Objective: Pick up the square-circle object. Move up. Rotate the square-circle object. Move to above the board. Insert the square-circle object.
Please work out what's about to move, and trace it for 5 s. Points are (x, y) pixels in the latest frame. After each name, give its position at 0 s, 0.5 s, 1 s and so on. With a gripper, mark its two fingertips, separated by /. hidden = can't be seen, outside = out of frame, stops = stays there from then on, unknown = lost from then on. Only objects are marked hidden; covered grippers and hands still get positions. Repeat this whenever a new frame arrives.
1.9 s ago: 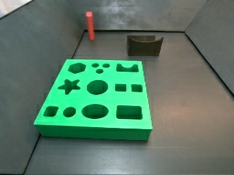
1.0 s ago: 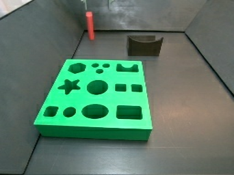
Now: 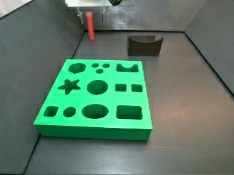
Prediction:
red square-circle peg: (90, 26) (93, 26) (93, 25) (92, 20) (91, 15) (97, 8) (101, 1) (101, 0) (100, 3) (101, 17) (102, 31)
gripper: (103, 22)/(85, 23) (97, 23)/(89, 23) (98, 22)/(90, 23) (96, 23)/(88, 23) (96, 13)/(87, 13) (102, 5)/(92, 6) outside outside outside (108, 14)/(97, 14) (109, 30)/(98, 30)

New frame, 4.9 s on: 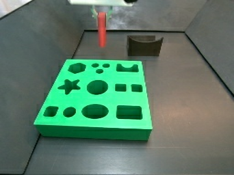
red square-circle peg: (102, 29) (103, 40) stops
gripper: (108, 27)/(98, 27) (109, 38)/(99, 38) (115, 38)/(93, 37) (115, 23)/(92, 23) (115, 20)/(91, 18) (113, 21)/(93, 17) (110, 22)/(96, 16) (107, 23)/(100, 15) (103, 23)/(103, 15) (102, 30)/(103, 22) (103, 45)/(104, 35)

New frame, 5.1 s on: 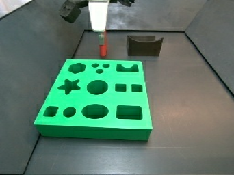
red square-circle peg: (103, 39) (99, 27) (95, 11) (90, 0) hidden hidden hidden hidden hidden hidden hidden
gripper: (103, 43)/(104, 38) (100, 32)/(101, 28) (95, 14)/(97, 9) outside outside outside outside outside outside outside outside

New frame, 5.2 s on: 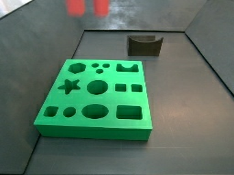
red square-circle peg: (85, 0) (54, 21) (41, 47) (43, 63) (45, 73) (50, 81) (47, 89) (46, 92) (50, 93) (50, 96) (48, 98)
gripper: outside (69, 28)/(44, 28) (61, 54)/(37, 55) (61, 68)/(39, 69) (60, 79)/(38, 79) (67, 85)/(46, 86) (62, 94)/(41, 94) (63, 95)/(43, 95) (66, 98)/(47, 98) (65, 100)/(46, 100) (64, 101)/(44, 102)

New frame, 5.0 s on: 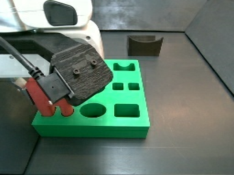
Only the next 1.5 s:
red square-circle peg: (48, 98) (56, 98) (69, 96) (74, 96)
green board with shaped holes: (95, 95) (98, 93) (104, 88) (106, 87)
gripper: (64, 101)/(44, 102) (70, 100)/(51, 102) (86, 99)/(68, 100) (86, 100)/(69, 101)

